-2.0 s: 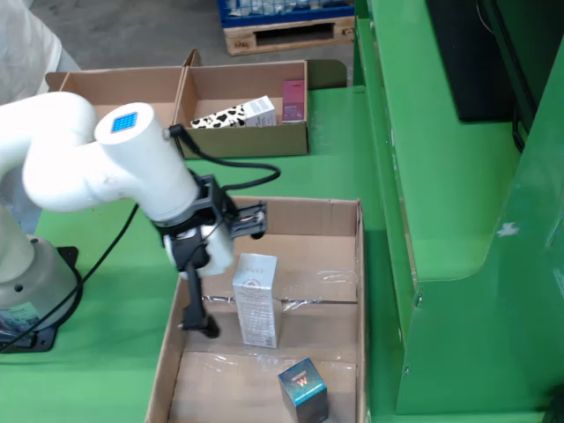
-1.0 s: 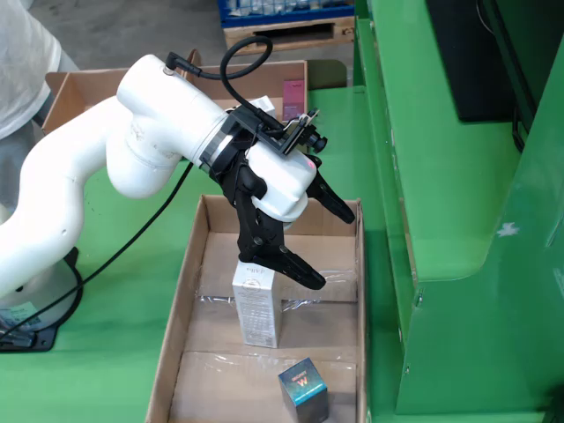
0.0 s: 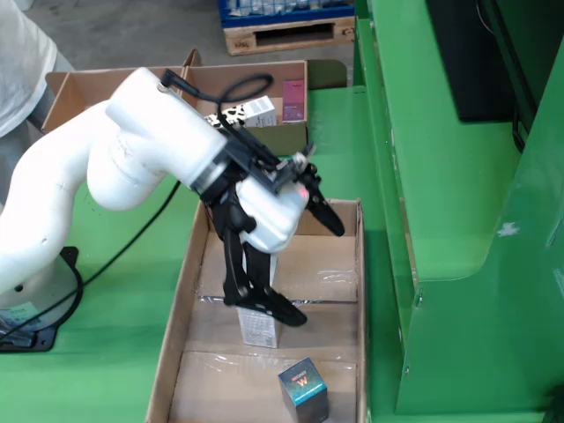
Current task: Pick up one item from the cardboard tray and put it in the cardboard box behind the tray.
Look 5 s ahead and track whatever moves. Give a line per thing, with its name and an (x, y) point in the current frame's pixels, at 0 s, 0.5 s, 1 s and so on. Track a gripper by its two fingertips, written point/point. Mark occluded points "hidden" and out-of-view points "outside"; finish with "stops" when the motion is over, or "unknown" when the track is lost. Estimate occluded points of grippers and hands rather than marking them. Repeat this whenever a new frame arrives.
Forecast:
robot's right gripper: (336, 235)/(306, 317) (310, 216)/(297, 299) (277, 188)/(279, 268) (247, 191)/(249, 270) (239, 195)/(240, 273) (239, 195)/(240, 273) (239, 195)/(240, 273) (217, 180)/(218, 259) (217, 181)/(217, 260) (218, 180)/(219, 259) (240, 184)/(240, 267)

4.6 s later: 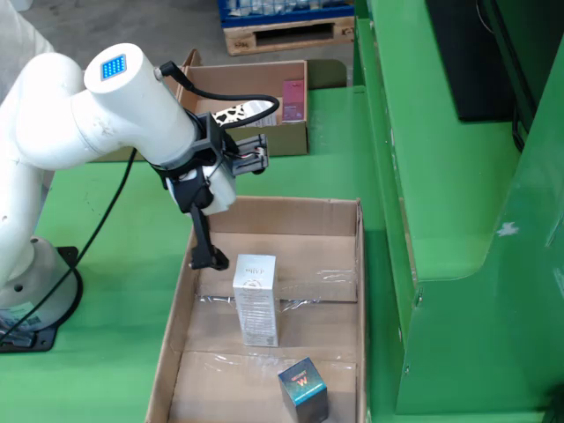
robot's right gripper: (221, 179)/(223, 258) (241, 186)/(240, 269) (241, 186)/(240, 269) (241, 186)/(240, 270) (244, 192)/(241, 277) (244, 193)/(241, 278) (247, 194)/(245, 280) (262, 203)/(261, 286) (280, 209)/(280, 290) (289, 211)/(289, 291) (289, 211)/(289, 291)

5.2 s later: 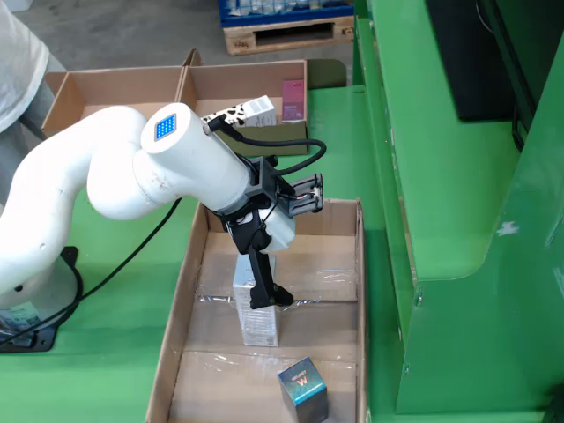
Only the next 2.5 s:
robot's right gripper: (289, 211)/(289, 291) (270, 203)/(274, 284) (251, 186)/(256, 270) (239, 163)/(247, 248) (230, 194)/(233, 277) (215, 224)/(212, 304)

